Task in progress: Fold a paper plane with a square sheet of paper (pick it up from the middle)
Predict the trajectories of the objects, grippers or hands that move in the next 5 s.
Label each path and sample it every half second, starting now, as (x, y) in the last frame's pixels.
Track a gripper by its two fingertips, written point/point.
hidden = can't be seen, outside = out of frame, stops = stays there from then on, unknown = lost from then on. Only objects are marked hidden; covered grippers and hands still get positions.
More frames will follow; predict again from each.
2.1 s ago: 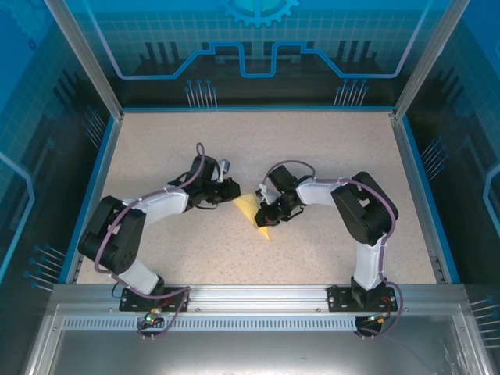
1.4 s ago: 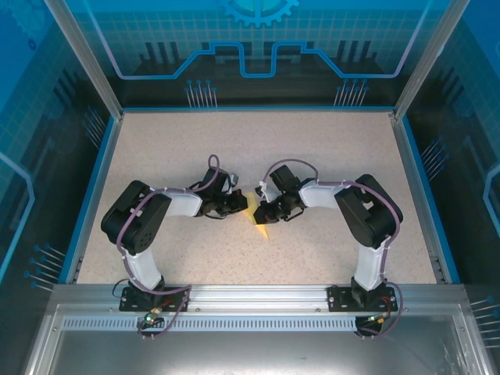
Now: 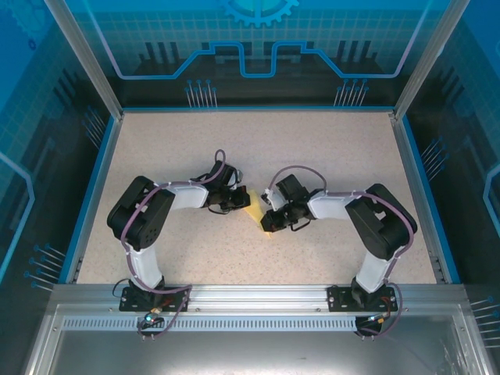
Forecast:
yellow paper plane: (255, 209) (255, 209) (253, 207) (253, 207) (253, 208) (253, 208) (253, 207) (261, 200) (266, 203) (262, 211) (259, 211)
robot's left gripper: (247, 204)/(248, 204) (247, 204)/(248, 204) (246, 203)/(248, 202) (242, 191)/(257, 188) (241, 208)/(258, 204) (242, 208)/(249, 206) (244, 209)/(245, 208) (255, 190)/(255, 190) (260, 205)/(260, 205) (251, 215)/(251, 215) (250, 214)/(250, 214)
robot's right gripper: (263, 229)/(263, 229) (270, 236)/(270, 236) (277, 238)/(278, 238) (278, 208)/(298, 210) (281, 206)/(302, 209) (281, 206)/(301, 209) (280, 206)/(301, 210) (285, 198)/(305, 202) (275, 202)/(289, 205) (261, 207)/(273, 207) (256, 213)/(267, 212)

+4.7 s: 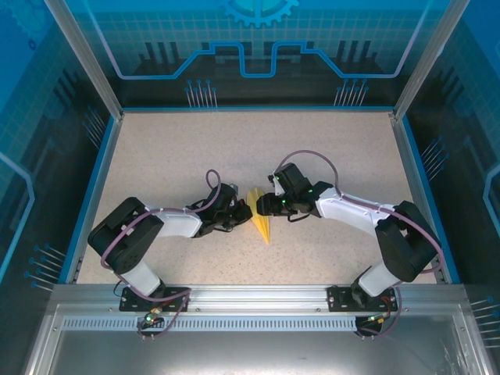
robot's left gripper: (250, 214)/(250, 214) (249, 214)/(249, 214) (249, 215)/(249, 215) (248, 215)/(248, 215) (248, 214)/(248, 214) (248, 214)/(248, 214) (248, 215)/(248, 215) (248, 215)/(248, 215) (233, 210)/(247, 203) (214, 212)/(237, 201) (213, 213)/(237, 203)
robot's right gripper: (259, 209)/(271, 209) (258, 216)/(269, 215) (254, 222)/(265, 221) (257, 223)/(269, 221) (256, 224)/(266, 222) (257, 226)/(268, 224) (256, 227)/(265, 226) (259, 225)/(265, 223) (269, 220)/(270, 220) (274, 219)/(278, 218) (271, 214)/(276, 213)

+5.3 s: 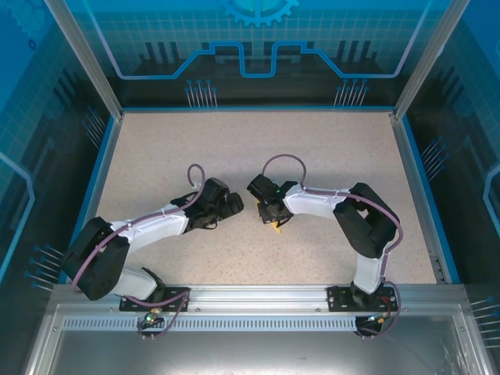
yellow paper plane: (267, 210) (267, 184) (267, 167) stops
robot's left gripper: (213, 215)/(236, 204) (212, 216)/(236, 205) (210, 217)/(234, 206) (211, 214)/(235, 204) (208, 210)/(233, 200) (182, 182)/(210, 173) (144, 188)/(173, 180) (153, 185)/(180, 181) (161, 179)/(187, 177) stops
robot's right gripper: (272, 214)/(275, 214) (273, 211)/(274, 211) (271, 171)/(273, 171) (269, 175)/(272, 175) (267, 167)/(277, 167) (295, 135)/(324, 139) (356, 182)/(384, 191) (340, 175)/(368, 178) (329, 173)/(356, 173) stops

